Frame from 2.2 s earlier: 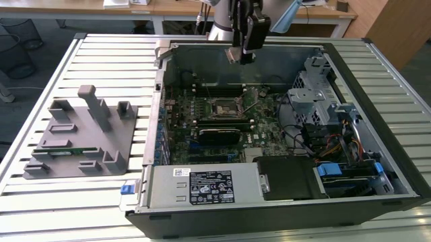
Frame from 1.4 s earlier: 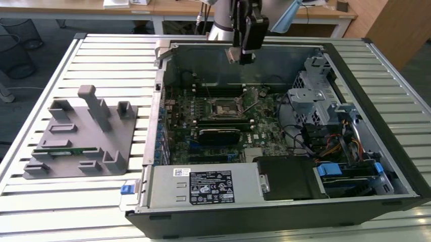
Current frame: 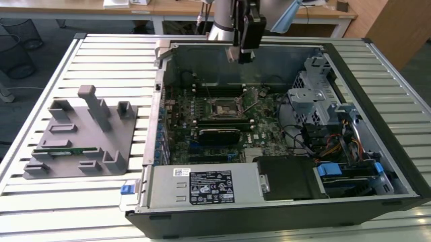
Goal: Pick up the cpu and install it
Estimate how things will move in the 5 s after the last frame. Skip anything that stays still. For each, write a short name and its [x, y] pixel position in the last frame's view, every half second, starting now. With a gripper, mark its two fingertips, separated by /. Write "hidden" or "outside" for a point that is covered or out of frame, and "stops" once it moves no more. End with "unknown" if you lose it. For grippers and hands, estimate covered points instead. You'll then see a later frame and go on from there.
gripper: [242, 67]/[238, 53] [242, 67]/[237, 53] [242, 68]/[237, 54] [242, 68]/[237, 55] [241, 69]/[237, 55] [241, 70]/[237, 56] [241, 71]/[237, 57] [241, 72]/[237, 59] [241, 74]/[236, 60] stops

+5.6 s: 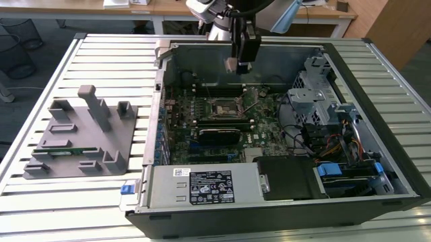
CPU with gray handling block: [238, 64] [237, 66] [237, 68] [236, 71] [235, 73] [234, 75] [233, 76] [232, 78] [231, 80] [230, 82] [229, 85]
gripper: [240, 77]/[236, 64] [240, 79]/[236, 65] [239, 80]/[235, 67] [238, 83]/[234, 69] [237, 85]/[234, 72] [236, 87]/[233, 74] [236, 88]/[232, 75] [235, 89]/[231, 76] [233, 91]/[230, 79] [232, 93]/[229, 81] [232, 96]/[229, 83]

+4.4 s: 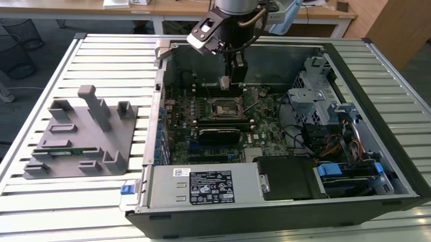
CPU with gray handling block: [230, 82] [229, 84] [229, 86] [228, 88] [228, 90] [227, 92] [227, 95] [227, 97] [227, 99] stops
gripper: [233, 93]/[229, 81] [232, 95]/[229, 83] [231, 97]/[228, 85] [230, 99]/[228, 87] [230, 101]/[227, 89] [229, 103]/[227, 91] [229, 105]/[227, 94] [229, 107]/[226, 95] [229, 109]/[226, 97] stops

